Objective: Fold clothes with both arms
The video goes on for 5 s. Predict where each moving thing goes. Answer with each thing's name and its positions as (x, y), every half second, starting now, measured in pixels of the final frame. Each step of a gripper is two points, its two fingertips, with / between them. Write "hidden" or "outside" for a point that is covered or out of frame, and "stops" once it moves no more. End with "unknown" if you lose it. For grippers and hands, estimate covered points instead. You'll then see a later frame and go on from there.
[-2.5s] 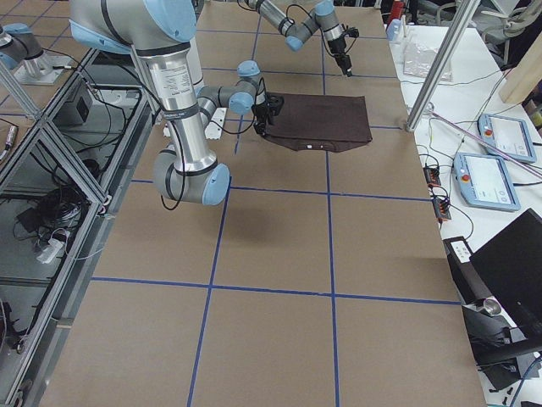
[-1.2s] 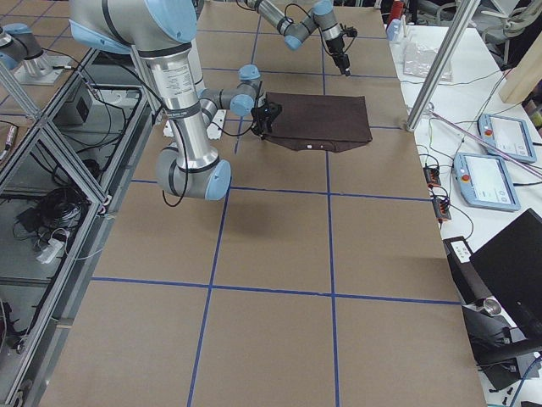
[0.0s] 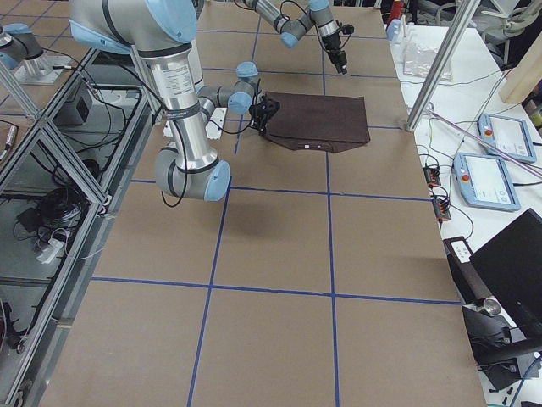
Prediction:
dark brown T-shirt: (315, 121) (314, 122) (312, 123) (312, 123) (312, 123) (311, 123) (304, 122) (305, 122) (310, 124) (316, 125) (318, 125)
robot's left gripper: (340, 74)/(345, 75) (308, 77)/(312, 76) (274, 88)/(279, 89) (263, 94)/(268, 95) (261, 96)/(265, 97) (262, 97)/(262, 97) (255, 83)/(256, 83) (280, 77)/(280, 77) (308, 78)/(308, 78) (342, 86)/(344, 87) (346, 68)/(351, 72)
robot's right gripper: (264, 133)/(264, 133) (261, 133)/(260, 133) (260, 132)/(260, 133) (260, 132)/(260, 132) (260, 131)/(260, 132) (261, 130)/(260, 131) (255, 122)/(254, 122) (282, 112)/(282, 112) (312, 113)/(312, 113) (348, 126)/(345, 129) (371, 118)/(361, 133)

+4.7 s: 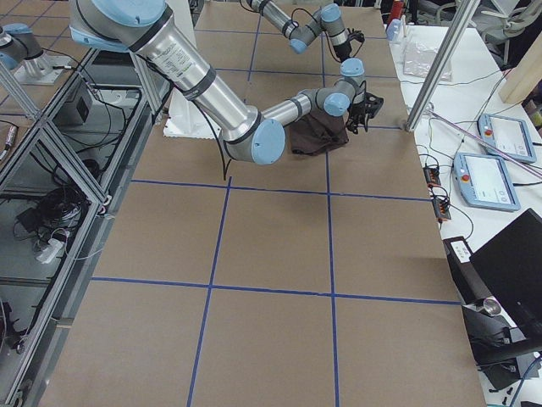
robot's left gripper: (350, 77)/(354, 80) (341, 68)/(346, 71) (310, 83)/(313, 87) (298, 94)/(298, 95) (302, 102)/(302, 102) (329, 104)/(329, 104) (357, 89)/(357, 89) (339, 89)/(339, 89) (316, 100)/(316, 100) (310, 105)/(310, 105) (317, 108)/(317, 108)
robot's right gripper: (361, 125)/(356, 133) (369, 117)/(359, 132) (365, 117)/(355, 133) (365, 118)/(354, 133) (364, 120)/(353, 136) (361, 123)/(350, 139) stops

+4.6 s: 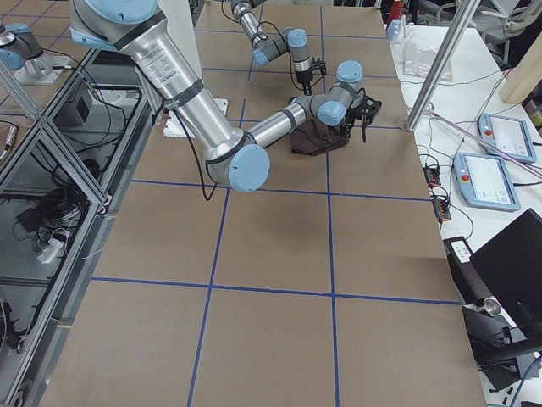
robot's left gripper: (311, 106)/(311, 106) (319, 109)/(319, 109) (351, 95)/(351, 95) (364, 85)/(364, 85) (366, 61)/(366, 61) (365, 55)/(365, 55) stops
robot's right gripper: (358, 120)/(348, 137) (359, 120)/(348, 137) (358, 121)/(347, 138) (349, 112)/(339, 129) (313, 106)/(309, 114) (302, 110)/(302, 110) (310, 113)/(310, 113) (318, 115)/(318, 115) (340, 113)/(340, 113) (358, 100)/(358, 100) (326, 104)/(326, 104)

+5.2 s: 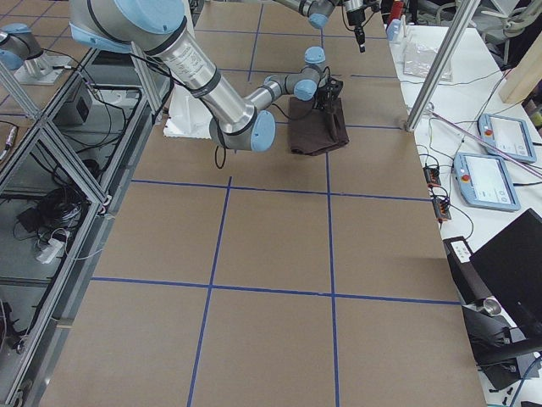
dark brown T-shirt: (318, 125) (324, 127) (330, 129) stops
robot's left gripper: (362, 53)/(362, 53) (362, 52)/(362, 52) (362, 52)/(362, 52) (359, 52)/(359, 52) (352, 44)/(352, 44) (349, 13)/(349, 13) outside outside outside stops
robot's right gripper: (322, 111)/(322, 111) (330, 119)/(330, 119) (356, 122)/(356, 122) (373, 128)/(373, 128) (382, 161)/(382, 161) (395, 212)/(395, 215) (375, 228)/(378, 248) (336, 247)/(344, 275) (321, 246)/(329, 273) (317, 237)/(324, 264) (316, 236)/(323, 263)

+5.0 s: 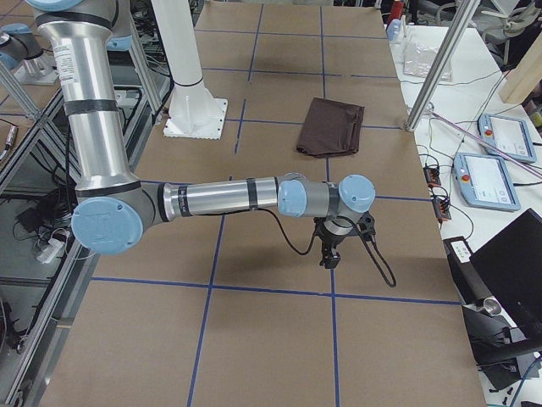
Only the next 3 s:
robot's right gripper: (316, 236)/(323, 263) (316, 236)/(323, 263) (314, 235)/(321, 262) (310, 232)/(318, 259) (314, 229)/(323, 255) (316, 226)/(326, 252) (314, 225)/(324, 251)

